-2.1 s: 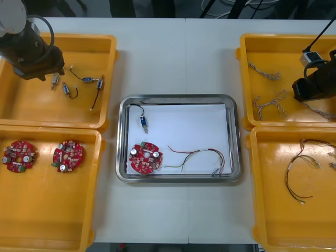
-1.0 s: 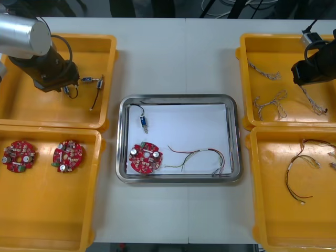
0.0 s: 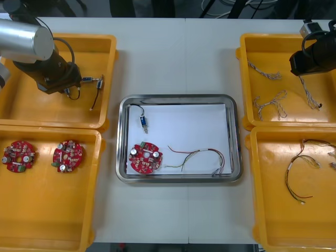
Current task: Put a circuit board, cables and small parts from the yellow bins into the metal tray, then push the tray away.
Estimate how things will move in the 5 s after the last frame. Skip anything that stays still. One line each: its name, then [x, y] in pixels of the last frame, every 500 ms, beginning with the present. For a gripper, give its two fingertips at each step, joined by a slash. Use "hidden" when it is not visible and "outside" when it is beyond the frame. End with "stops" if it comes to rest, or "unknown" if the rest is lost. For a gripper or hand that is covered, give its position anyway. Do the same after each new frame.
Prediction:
white twisted cable: [307, 92] [306, 93] [306, 93] [306, 93] [306, 93] [306, 93] [306, 93] [306, 93] [305, 89] [306, 81] [308, 71]
small solenoid with black lead: [69, 91] [69, 92] [69, 92] [67, 90] [67, 86] [75, 84] [86, 86] [97, 87] [94, 88] stops
robot's left gripper: [79, 87]/[65, 92] [77, 89]/[67, 93] [75, 91]/[71, 93] [69, 88]/[64, 90] [72, 84]/[67, 85] [81, 80]/[75, 80] [102, 83]/[96, 83] [103, 84]/[97, 84] [100, 86]/[94, 86] stops
robot's right gripper: [294, 73]/[294, 73] [286, 75]/[301, 73] [291, 81]/[306, 78] [303, 83]/[317, 78] [302, 92]/[315, 86] [301, 89]/[314, 84] [294, 93]/[308, 88] [296, 92]/[304, 90] [299, 88]/[299, 88] [300, 69]/[300, 69] [312, 61]/[312, 61]

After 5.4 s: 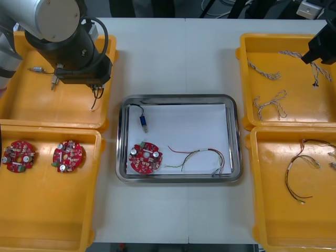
white twisted cable: [310, 64] [276, 69] [246, 83] [230, 105] [210, 116] [206, 120] [207, 122] [207, 123] [205, 124] stops
robot's right gripper: [303, 63]/[303, 63] [273, 61]/[273, 61] [239, 82]/[239, 82] [228, 104]/[228, 104] [207, 115]/[207, 115] [200, 117]/[200, 117] [204, 119]/[204, 119] [203, 120]/[203, 120] [202, 129]/[203, 114] [211, 132]/[213, 116] [226, 105]/[232, 87]

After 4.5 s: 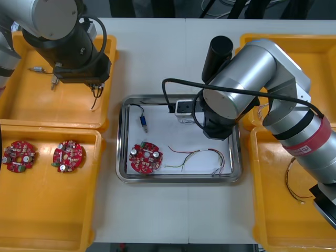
small solenoid with black lead: [93, 88] [93, 88] [109, 91] [125, 94] [146, 107] [154, 121] [156, 124] [157, 125] [158, 123] stops
robot's left gripper: [99, 85]/[93, 85] [99, 85]/[93, 85] [106, 86]/[100, 86] [129, 90]/[123, 90] [150, 103]/[145, 103] [158, 116]/[153, 115] [160, 120]/[155, 120] [167, 119]/[151, 120] [165, 119]/[149, 120] [151, 106]/[134, 109] [123, 96]/[104, 100]
robot's right gripper: [211, 132]/[213, 116] [226, 105]/[232, 87] [262, 86]/[274, 69] [293, 97]/[312, 87] [325, 114]/outside [328, 138]/outside [329, 157]/outside [326, 158]/outside [325, 157]/outside [322, 158]/outside [318, 161]/outside

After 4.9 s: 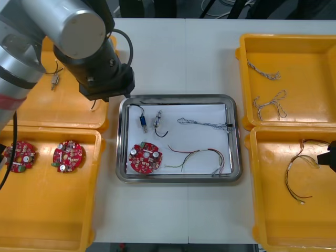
robot's left gripper: [128, 97]/[109, 101] [98, 95]/[78, 98] [80, 100]/[60, 102] [59, 111]/[39, 113] [37, 124]/[16, 125] [28, 124]/[7, 125] [20, 122]/outside stops
robot's right gripper: [318, 160]/outside [294, 151]/[312, 146] [249, 153]/[263, 140] [223, 169]/[230, 150] [197, 177]/[198, 158] [183, 185]/[183, 165] [181, 191]/[181, 172] [181, 190]/[181, 172] [180, 189]/[180, 172] [181, 182]/[181, 177] [181, 178]/[181, 173]

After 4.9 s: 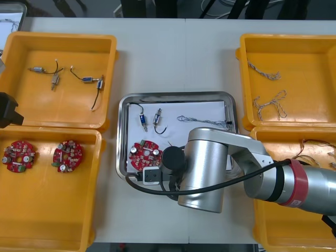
white twisted cable: [204, 122] hidden hidden hidden hidden hidden [206, 56] [205, 52] stops
small solenoid with black lead: [158, 120] [159, 109] [161, 97] [162, 86] [165, 71] [166, 62] [165, 54] [164, 50] stops
metal tray: [178, 137] [180, 124] [181, 112] [182, 100] [186, 83] [185, 73] [183, 65] [182, 61] stops
red round circuit board: [145, 156] [147, 143] [149, 130] [151, 118] [155, 102] [155, 92] [154, 83] [153, 78] stops
small blue solenoid: [142, 117] [144, 106] [146, 94] [148, 83] [150, 69] [151, 59] [150, 51] [149, 47] stops
multicoloured wire harness: [198, 156] [199, 144] [200, 131] [201, 119] [204, 100] [203, 90] [201, 83] [199, 78] stops
robot's right gripper: [181, 180]/[181, 174] [179, 172]/[179, 167] [182, 158]/[181, 153] [183, 141]/[183, 136] [190, 122]/[190, 117] [189, 110]/[189, 106] [185, 102]/[185, 97] [183, 96]/[183, 92] [184, 100]/[184, 87] [189, 101]/[189, 86] [194, 102]/[194, 85]

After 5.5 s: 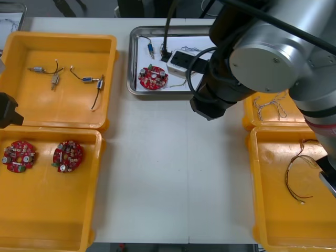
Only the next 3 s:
robot's right gripper: [197, 109]/[206, 92] [235, 118]/[251, 109] [274, 120]/[292, 118] [310, 138]/[330, 138] [319, 148]/outside stops

